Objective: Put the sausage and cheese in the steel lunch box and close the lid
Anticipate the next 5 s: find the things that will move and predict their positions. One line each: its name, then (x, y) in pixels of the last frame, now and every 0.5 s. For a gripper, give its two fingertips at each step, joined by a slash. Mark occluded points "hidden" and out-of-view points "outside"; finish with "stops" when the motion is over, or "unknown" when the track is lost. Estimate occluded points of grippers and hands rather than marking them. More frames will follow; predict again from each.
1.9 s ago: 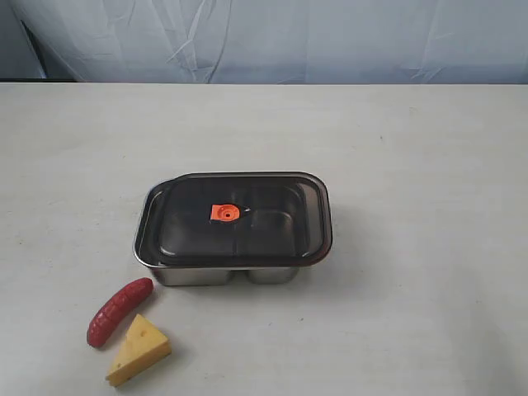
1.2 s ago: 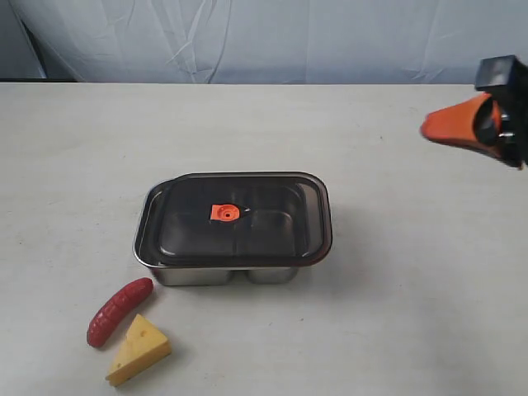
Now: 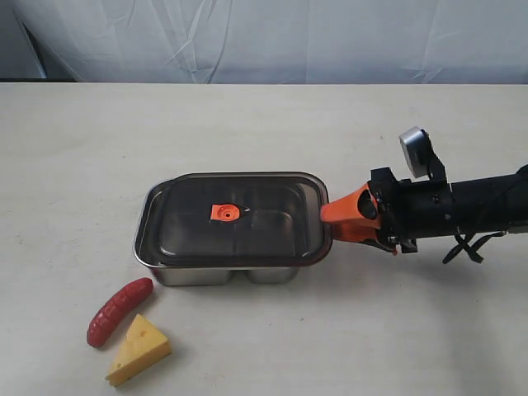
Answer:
translucent lid with orange valve: (241, 219) (241, 219) (234, 213) (241, 115) (356, 108) (428, 163) (394, 256) (370, 306) stops
robot's right gripper: (319, 215)/(331, 233) (308, 224)/(318, 238) (309, 225)/(314, 232) (315, 138)/(319, 144) (430, 86)/(441, 81) (491, 161)/(496, 146) (414, 313)/(413, 291) (394, 383)/(396, 341) (269, 272)/(278, 214) (155, 270)/(154, 211) (117, 324)/(102, 268)

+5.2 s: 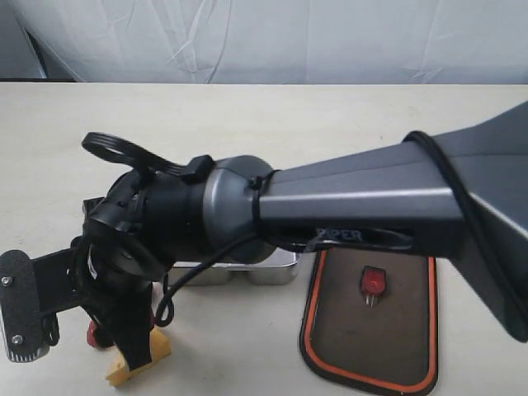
red sausage: (118, 310) (118, 310) (117, 318) (97, 304) (104, 271) (168, 232) (194, 246) (194, 246) hidden hidden hidden
yellow cheese wedge: (139, 351) (141, 351) (155, 355) (159, 356) (159, 356) (159, 356) (159, 356) (159, 356) hidden hidden hidden
robot's right gripper: (110, 327)/(95, 271) (113, 333)/(99, 281) (116, 346)/(101, 301) (102, 329)/(94, 303) (92, 249)/(91, 220) (166, 210)/(173, 186) (195, 240)/(202, 197) (138, 360)/(111, 309) (155, 384)/(128, 338) (158, 382)/(141, 354) (144, 375)/(131, 343)

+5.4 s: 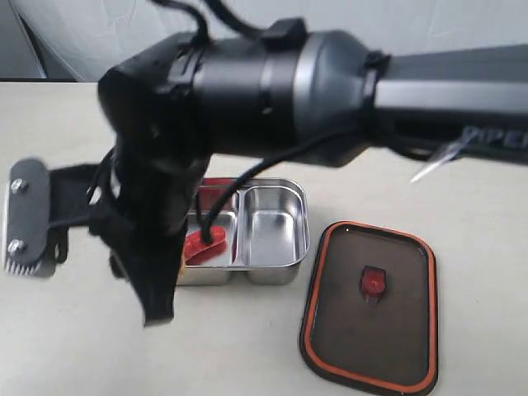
translucent lid with orange valve: (370, 306) (370, 306) (370, 306) (370, 306) (370, 306) (370, 306) (375, 311) (402, 322) (438, 285) (442, 236) (415, 219)
yellow cheese wedge: (158, 266) (248, 163) (271, 200) (275, 224) (275, 232) stops
robot's right gripper: (130, 285)/(125, 249) (222, 168)/(233, 144) (248, 207)/(258, 186) (267, 224)/(280, 196) (347, 157)/(382, 140) (408, 274)/(447, 272) (413, 305)/(449, 303) (443, 319)/(454, 318) (487, 259)/(500, 257) (510, 207)/(524, 205) (470, 191)/(484, 189)

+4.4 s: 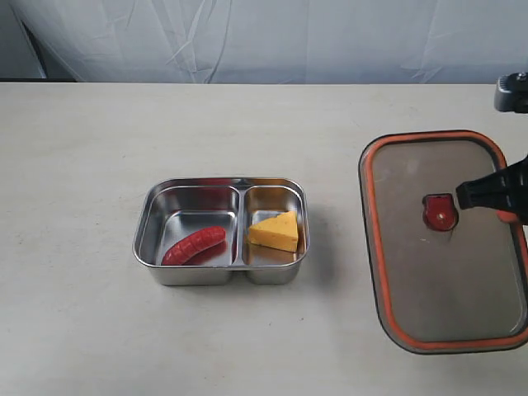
translucent lid with orange valve: (446, 240) (426, 219) (372, 220) (342, 219) (335, 210) (329, 207) (345, 197) (318, 199) (328, 196) (327, 191) (314, 191)
robot's left gripper: outside outside (44, 243)/(44, 243) (108, 196)/(96, 189) (163, 192)/(166, 196) (240, 196)/(265, 211) (292, 188)/(327, 205) (281, 179)/(313, 193) (296, 140)/(337, 162) (246, 136)/(290, 152) (248, 142)/(292, 155)
robot's right gripper: (505, 215)/(520, 214) (486, 193)/(500, 191) (422, 183)/(433, 182) (392, 180)/(402, 178) (386, 172)/(397, 170) (377, 180)/(387, 179) (384, 177)/(394, 176) (373, 177)/(383, 177) (375, 173)/(385, 172) (376, 170)/(386, 170) (363, 166)/(372, 165)

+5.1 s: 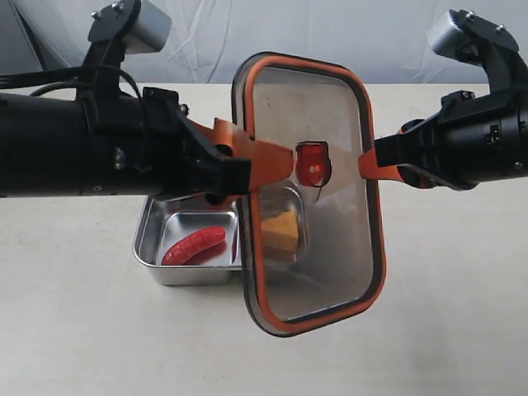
translucent lid with orange valve: (310, 191) (287, 163) (243, 105) (200, 131) (180, 146) (186, 163) (198, 187) (205, 203) (213, 220) (217, 230) (217, 230)
robot's left gripper: (252, 151)/(294, 162) (254, 143)/(266, 147) (218, 94)/(229, 104) (202, 126)/(205, 142) (143, 120)/(148, 134) (186, 148)/(188, 161) (218, 184)/(219, 197) (234, 221)/(236, 244) (231, 232)/(238, 280) (221, 236)/(227, 286) (191, 245)/(196, 295)
robot's right gripper: (361, 166)/(371, 165) (357, 162)/(373, 160) (364, 163)/(397, 158) (378, 155)/(413, 148) (385, 152)/(421, 146) (389, 156)/(425, 150) (390, 159)/(427, 152) (390, 164)/(426, 157) stops

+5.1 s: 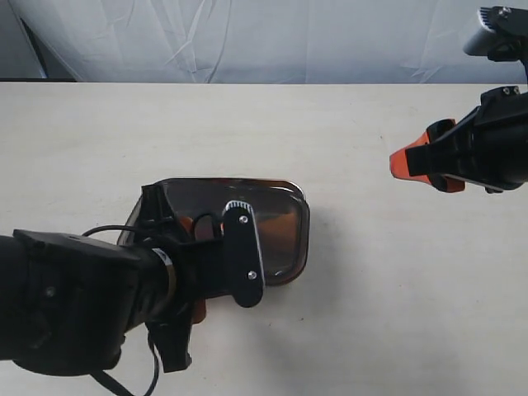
robot's left gripper: (188, 243)/(195, 293) (149, 236)/(159, 260) (123, 210)/(123, 211) (118, 217)/(119, 217) (128, 236)/(129, 237) (135, 242)/(135, 242) (136, 240)/(136, 240) (132, 246)/(133, 246) (132, 246)/(133, 246) (133, 251)/(133, 251) (133, 255)/(133, 255)
robot's right gripper: (390, 166)/(426, 159) (405, 166)/(407, 165) (351, 214)/(351, 214) (322, 249)/(322, 249) (311, 272)/(311, 272) (300, 297)/(300, 297) (293, 308)/(294, 308) (278, 325)/(278, 325) (271, 318)/(271, 318) (271, 313)/(271, 313) (270, 320)/(271, 320)

